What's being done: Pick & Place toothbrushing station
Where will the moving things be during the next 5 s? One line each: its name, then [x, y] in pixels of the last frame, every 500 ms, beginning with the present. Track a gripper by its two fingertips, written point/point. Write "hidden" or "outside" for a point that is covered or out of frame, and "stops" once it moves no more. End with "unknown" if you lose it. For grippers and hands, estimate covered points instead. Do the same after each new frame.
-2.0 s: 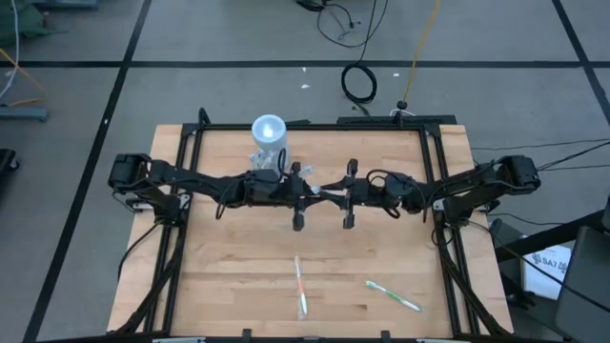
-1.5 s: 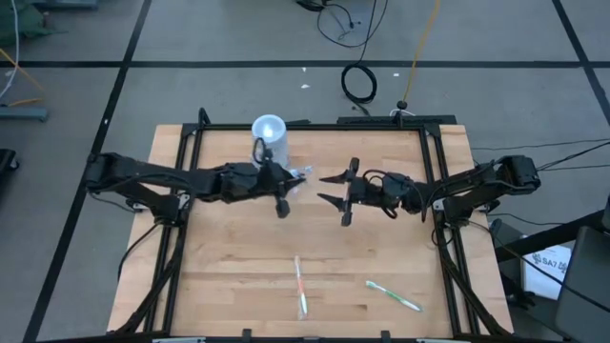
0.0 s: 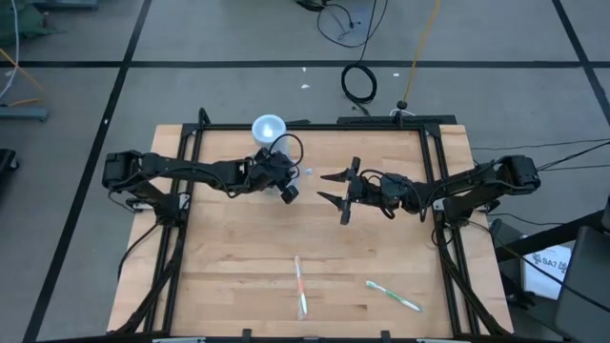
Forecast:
orange toothbrush in clear wrapper: [301, 288] [301, 288] [301, 288] [301, 288] [301, 288] [301, 288] [301, 288] [301, 288] [302, 288] [304, 287] [286, 265]
robot's left gripper: [293, 169]/[294, 172] [292, 165]/[297, 174] [301, 160]/[307, 172] [301, 160]/[304, 167] [297, 165]/[297, 165] [291, 166]/[292, 169] [287, 167]/[291, 178] [291, 236]/[292, 245] [290, 261]/[295, 272] [299, 254]/[305, 263] [303, 253]/[303, 253]
robot's right gripper: [317, 191]/[321, 177] [317, 191]/[321, 177] [317, 191]/[321, 178] [317, 191]/[321, 178] [317, 191]/[321, 178] [317, 191]/[321, 178] [318, 193]/[320, 180] [318, 195]/[321, 183] [320, 200]/[323, 187] stops

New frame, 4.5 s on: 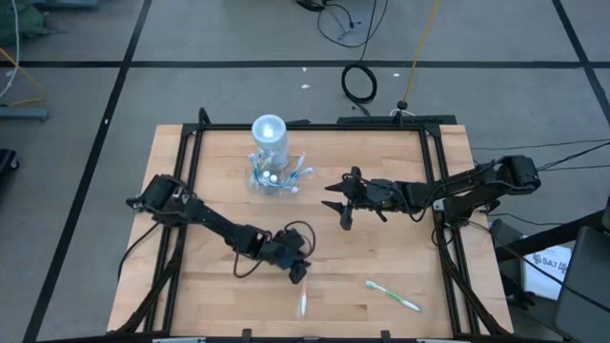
orange toothbrush in clear wrapper: [304, 287] [286, 265] [254, 215] [235, 179] [232, 167] [244, 170] [257, 173] stops
robot's left gripper: [299, 254]/[305, 263] [303, 253]/[303, 253] [282, 212]/[282, 212] [237, 160]/[237, 160] [229, 150]/[230, 150] [247, 167]/[248, 167] [248, 170]/[254, 174] [259, 176]/[267, 185] [281, 183]/[286, 194] [283, 180]/[288, 192] [289, 190]/[291, 202]
robot's right gripper: [321, 201]/[325, 189] [321, 201]/[324, 189] [321, 201]/[324, 189] [321, 201]/[324, 188] [321, 200]/[324, 188] [320, 199]/[323, 187] [320, 200]/[323, 187] [318, 201]/[320, 188] [322, 234]/[321, 219] [341, 278]/[342, 264] [374, 295]/[376, 282]

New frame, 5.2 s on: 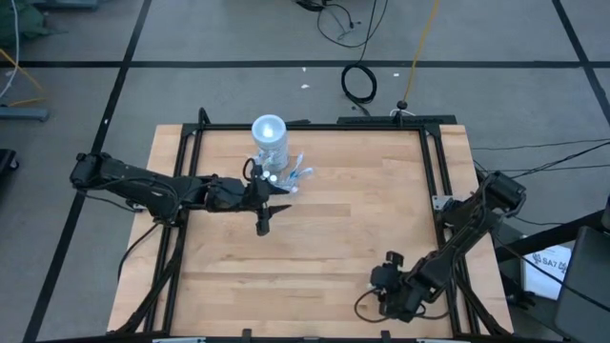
green toothbrush in clear wrapper: [394, 296] [394, 296] [391, 296] [342, 255] [297, 197] [284, 168] [280, 172] stops
robot's left gripper: [289, 192]/[291, 205] [289, 192]/[291, 205] [289, 193]/[291, 206] [286, 191]/[287, 204] [247, 167]/[251, 180] stops
robot's right gripper: [373, 292]/[375, 279] [377, 294]/[378, 281] [376, 288]/[376, 283] [333, 251]/[333, 250] [292, 190]/[293, 188] [281, 160]/[281, 160] [278, 164]/[279, 162] [283, 161]/[286, 155] [281, 156]/[286, 145] [275, 154]/[280, 143] [278, 152]/[279, 149]

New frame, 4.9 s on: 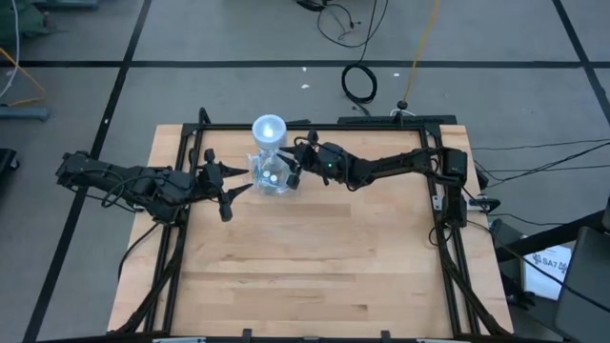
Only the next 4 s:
robot's left gripper: [249, 171]/[253, 183] [249, 172]/[253, 184] [249, 172]/[253, 184] [246, 170]/[250, 182] [229, 172]/[232, 184] [231, 189]/[232, 202] [236, 193]/[237, 206] stops
robot's right gripper: [278, 153]/[280, 148] [277, 158]/[277, 158] [284, 165]/[284, 164] [295, 173]/[299, 165] [343, 191]/[345, 183] [380, 207]/[380, 198] [382, 211]/[382, 202] [380, 218]/[379, 210] [381, 218]/[379, 210]

